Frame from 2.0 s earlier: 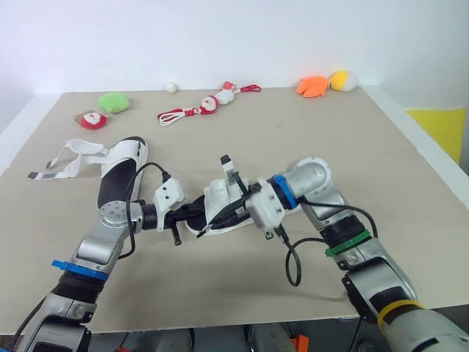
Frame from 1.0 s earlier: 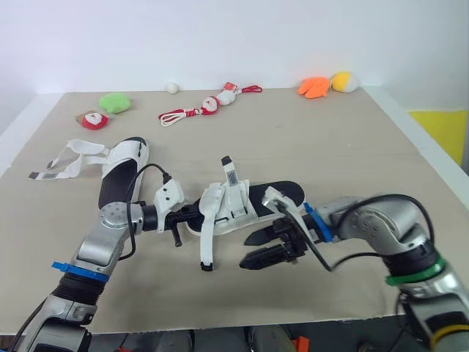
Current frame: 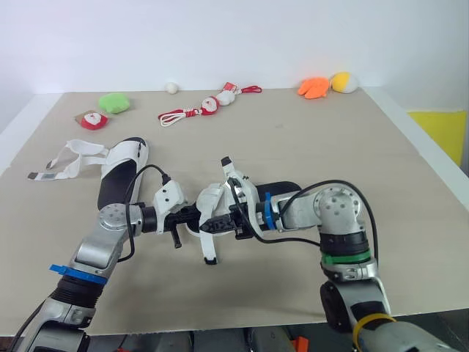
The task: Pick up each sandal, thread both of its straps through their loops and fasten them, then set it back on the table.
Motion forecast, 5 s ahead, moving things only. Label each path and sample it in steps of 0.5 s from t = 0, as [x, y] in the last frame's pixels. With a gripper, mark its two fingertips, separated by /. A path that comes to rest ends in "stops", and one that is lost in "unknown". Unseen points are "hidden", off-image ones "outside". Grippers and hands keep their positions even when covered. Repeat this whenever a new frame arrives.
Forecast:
right gripper: [199, 227]/[203, 227] [202, 185]/[204, 187] [206, 185]/[209, 187] [210, 185]/[213, 187] [215, 186]/[218, 187] [216, 187]/[219, 189] [214, 190]/[217, 191] [217, 196]/[220, 196] [216, 195]/[219, 195] [213, 194]/[215, 195] [215, 197]/[218, 199]

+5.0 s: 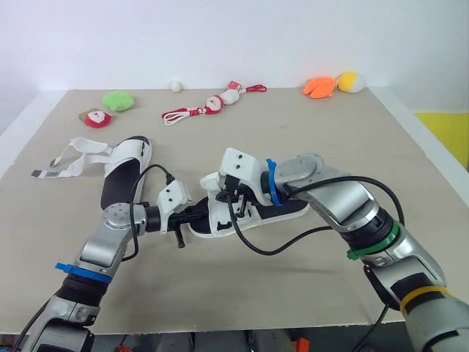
right gripper: [215, 197]/[218, 199] [211, 205]/[215, 205] [219, 218]/[223, 202] [223, 229]/[227, 210] [225, 238]/[229, 227] [227, 246]/[231, 243] [236, 267]/[238, 263] [250, 237]/[259, 262] [243, 247]/[255, 264] [234, 252]/[244, 265] [237, 254]/[241, 259]

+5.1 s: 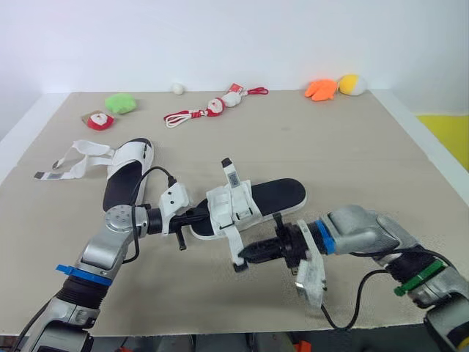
black and white sandal: [247, 206] [248, 205] [248, 205] [248, 205] [248, 205] [245, 205] [242, 205] [240, 205] [239, 207] [292, 141] [369, 158]
black and white sandal: [126, 176] [126, 176] [126, 176] [126, 176] [126, 176] [123, 176] [120, 176] stops
left gripper: [212, 213]/[211, 218] [212, 211]/[211, 215] [212, 210]/[211, 215] [212, 210]/[211, 214] [212, 210]/[211, 214] [207, 215]/[202, 209] [203, 220]/[192, 204] [199, 224]/[182, 199] [208, 208]/[188, 182] [224, 193]/[204, 166] [224, 192]/[205, 166]
right gripper: [238, 254]/[241, 257] [213, 199]/[215, 198] [209, 186]/[212, 184] [211, 183]/[213, 181] [213, 181]/[215, 179] [222, 182]/[225, 183] [232, 183]/[236, 187] [241, 184]/[247, 191] [227, 194]/[232, 197] [284, 123]/[288, 128] [366, 147]/[368, 150]

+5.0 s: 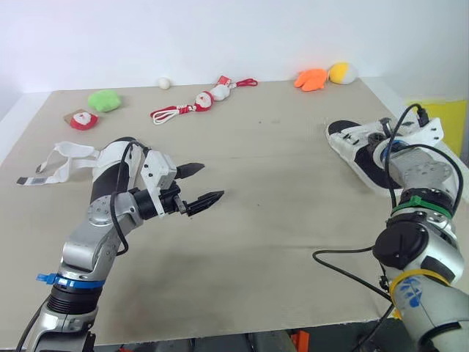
black and white sandal: [369, 158] [374, 161] [374, 161] [374, 161] [374, 161] [376, 162] stops
black and white sandal: [116, 177] [116, 177] [116, 177] [117, 177] [118, 176] [146, 184] [181, 195] [216, 205] [222, 210] stops
left gripper: [224, 192]/[205, 166] [211, 190]/[190, 165] [142, 176]/[120, 163] [92, 164]/[72, 160] [118, 156]/[108, 159] [153, 168]/[147, 172] [191, 185]/[185, 188] [229, 201]/[224, 204] [231, 196]/[221, 212] [197, 172]/[205, 205] [196, 171]/[185, 172]
right gripper: [366, 147]/[368, 150] [407, 111]/[399, 141] [315, 144]/[316, 138] [241, 170]/[248, 135] [236, 169]/[244, 134] [249, 178]/[255, 143] [266, 189]/[270, 156] [283, 200]/[284, 168] [286, 202]/[287, 170] [283, 196]/[287, 174] [273, 203]/[276, 201]

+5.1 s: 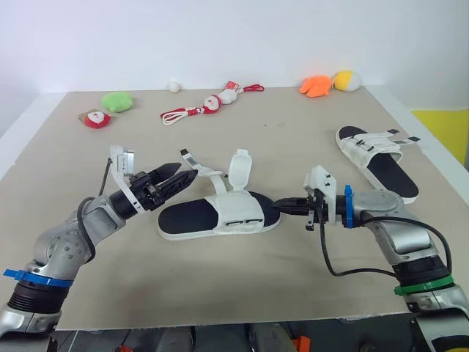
black and white sandal: [220, 211] [217, 211] [215, 211] [213, 211] [214, 208] [216, 205] [213, 207] stops
left gripper: [198, 172]/[181, 164] [202, 167]/[189, 164] [206, 163]/[198, 164] [209, 158]/[204, 165] [205, 154]/[202, 167] [202, 149]/[199, 169] [202, 161]/[195, 179] [197, 159]/[190, 180] [199, 150]/[192, 174] [206, 147]/[200, 172] [206, 154]/[202, 166]
right gripper: [270, 205]/[273, 208] [264, 205]/[266, 208] [257, 205]/[259, 209] [251, 205]/[253, 209] stops

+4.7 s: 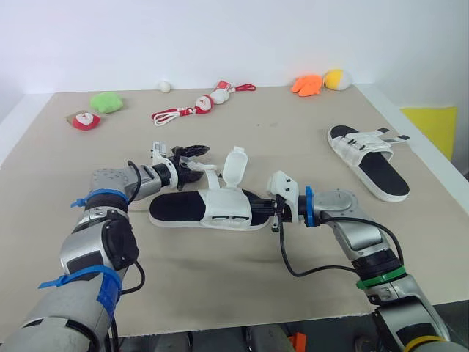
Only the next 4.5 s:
black and white sandal: [212, 206] [212, 206] [210, 206] [210, 211] [209, 216] [208, 216] stops
left gripper: [210, 148]/[204, 172] [203, 158]/[201, 162] [217, 136]/[215, 140] [219, 184]/[218, 188] [221, 221]/[219, 231] [221, 214]/[216, 247] [223, 201]/[224, 237] [234, 203]/[228, 212] [242, 212]/[226, 199] [241, 213]/[234, 210]

